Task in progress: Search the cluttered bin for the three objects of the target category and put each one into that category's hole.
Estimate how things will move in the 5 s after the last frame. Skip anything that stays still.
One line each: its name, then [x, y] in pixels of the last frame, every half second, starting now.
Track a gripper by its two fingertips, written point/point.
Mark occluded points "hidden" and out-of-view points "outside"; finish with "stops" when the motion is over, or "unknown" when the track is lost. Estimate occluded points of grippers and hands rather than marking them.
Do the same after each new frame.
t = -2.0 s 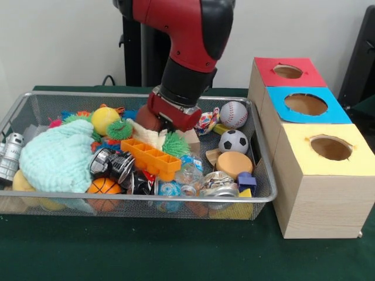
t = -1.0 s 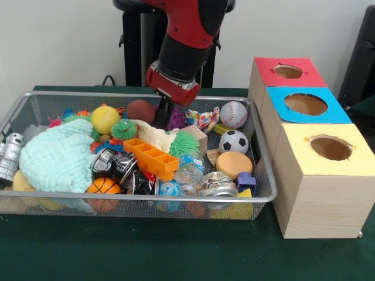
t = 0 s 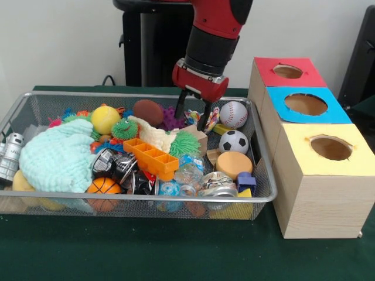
crumpled polka-dot paper: [203, 121] [203, 121] [203, 121] [203, 121] [203, 121] [203, 121] [202, 119] [200, 118] [198, 117] stops
white baseball: [234, 115] [234, 115] [234, 115] [234, 115] [234, 115] [234, 115] [232, 115] [230, 115] [228, 115] [225, 115] [223, 115]
gripper: [194, 126]/[177, 118] [200, 128]/[182, 120] [203, 127]/[185, 119] [208, 124]/[191, 116] [216, 120]/[199, 113] [230, 119]/[213, 113] [226, 120]/[209, 114] [221, 119]/[204, 112] [217, 119]/[201, 112] [210, 118]/[194, 111] [206, 119]/[190, 112]

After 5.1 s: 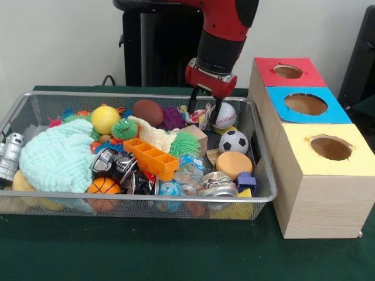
crumpled polka-dot paper: [196, 116] [197, 117] [197, 117] [197, 118] [197, 120] [198, 121] [203, 115] [210, 100] [214, 80] [217, 69] [221, 68]
white baseball: [223, 115] [223, 116] [222, 116] [222, 117] [219, 122] [217, 129] [219, 128] [218, 127] [213, 128] stops
small soccer ball: [234, 144] [233, 144] [228, 143] [224, 144] [222, 145] stops
gripper: [206, 120]/[190, 112] [205, 122]/[190, 114] [203, 124]/[188, 117] [201, 127]/[186, 119] [199, 129]/[185, 122] [195, 124]/[195, 124] [202, 117]/[202, 117] [213, 97]/[213, 97] [215, 72]/[215, 72] [219, 62]/[219, 62] [222, 61]/[222, 61]

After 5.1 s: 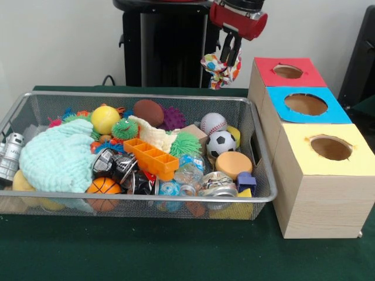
crumpled polka-dot paper: [221, 69] [224, 69] [228, 66] [238, 59] [253, 55] [271, 53] [292, 52] [301, 53] [303, 62] [313, 68] [330, 68]
gripper: [223, 62]/[223, 62] [225, 61]/[225, 61] [229, 59]/[229, 59] [240, 51]/[240, 51] [254, 44]/[254, 44] [277, 42]/[277, 42] [296, 40]/[296, 40] [305, 41]/[305, 41] [307, 49]/[307, 49] [316, 53]/[316, 53] [333, 51]/[333, 51]

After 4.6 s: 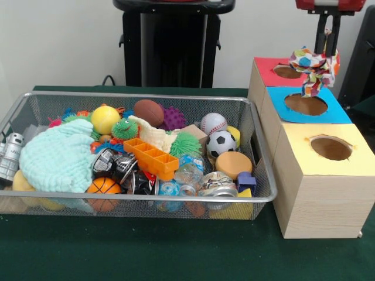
crumpled polka-dot paper: [315, 69] [333, 68] [350, 72] [327, 93] [310, 110] [328, 105] [345, 99] [348, 96] [343, 89] [330, 97] [318, 108]
gripper: [319, 54]/[319, 54] [339, 50]/[339, 50] [360, 49]/[360, 49] [326, 79]/[326, 79] [312, 95]/[312, 95] [332, 91]/[332, 91] [353, 83]/[353, 83] [353, 83]/[353, 83] [349, 74]/[349, 74] [335, 83]/[335, 83] [325, 93]/[325, 93]

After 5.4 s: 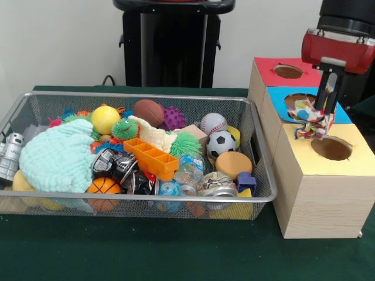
crumpled polka-dot paper: [312, 118] [318, 127] [333, 134] [346, 137] [350, 138] [349, 139] [347, 140] [344, 140] [334, 141] [320, 142] [318, 140]
gripper: [319, 109]/[319, 109] [326, 125]/[326, 125] [345, 127]/[345, 127] [361, 126]/[361, 126] [362, 127]/[362, 127] [361, 128]/[361, 128] [358, 131]/[358, 131] [354, 131]/[354, 131] [342, 132]/[342, 132] [303, 135]/[303, 135] [299, 134]/[299, 134]

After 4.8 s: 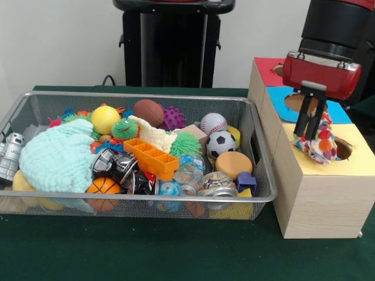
crumpled polka-dot paper: [318, 140] [318, 139] [322, 140] [328, 140] [329, 140] [328, 142] [325, 145] [325, 149] [325, 152] [325, 153] [326, 157]
gripper: [299, 134]/[299, 134] [303, 132]/[303, 132] [316, 128]/[316, 128] [328, 126]/[328, 126] [330, 125]/[330, 125] [326, 131]/[326, 131] [322, 141]/[322, 141] [318, 153]/[318, 153] [318, 161]/[318, 161] [332, 166]/[310, 161] [328, 165]/[314, 162]

